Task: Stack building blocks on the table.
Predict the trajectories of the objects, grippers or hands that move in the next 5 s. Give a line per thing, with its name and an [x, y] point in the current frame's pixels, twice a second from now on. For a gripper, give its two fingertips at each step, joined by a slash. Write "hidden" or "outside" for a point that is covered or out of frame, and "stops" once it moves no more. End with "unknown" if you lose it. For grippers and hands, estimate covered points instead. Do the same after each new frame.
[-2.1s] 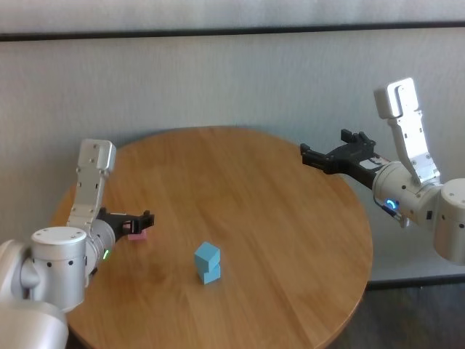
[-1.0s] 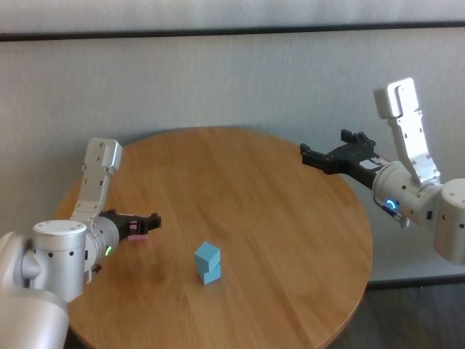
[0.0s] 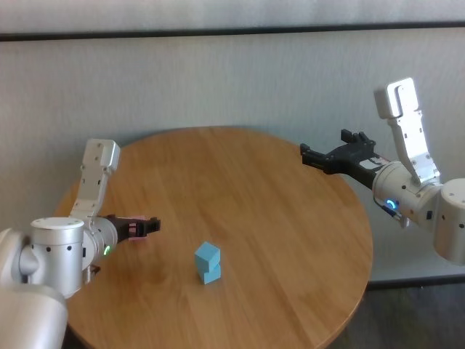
pink block: [137, 228] [137, 228] [137, 228] [137, 228] [137, 228] [138, 226] [146, 219] [150, 208] [154, 204] [188, 215] [201, 232]
robot's left gripper: [114, 213]/[153, 217] [115, 215]/[154, 218] [115, 215]/[155, 219] [117, 216]/[153, 219] [123, 216]/[148, 218] [128, 216]/[144, 217] [137, 206]/[152, 209] [138, 194]/[153, 202] [152, 188]/[165, 198] [185, 198]/[197, 211] [203, 214]/[214, 227]

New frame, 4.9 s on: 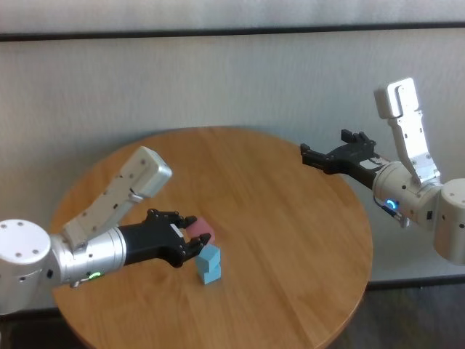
pink block: [201, 232] [201, 234] [202, 237] [203, 237] [202, 239] [204, 241] stops
robot's left gripper: [201, 211]/[212, 225] [208, 220]/[218, 234] [207, 223]/[217, 237] [206, 222]/[215, 235] [205, 224]/[215, 237] [207, 225]/[216, 238] stops

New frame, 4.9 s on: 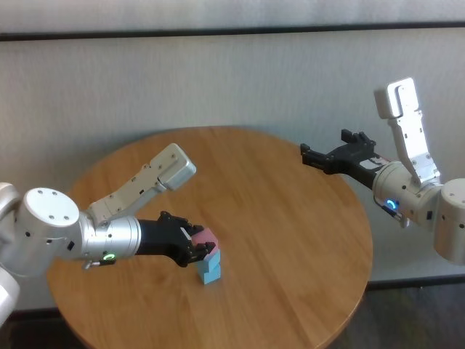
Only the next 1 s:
robot's left gripper: [208, 226]/[218, 240] [207, 222]/[222, 242] [207, 204]/[230, 233]

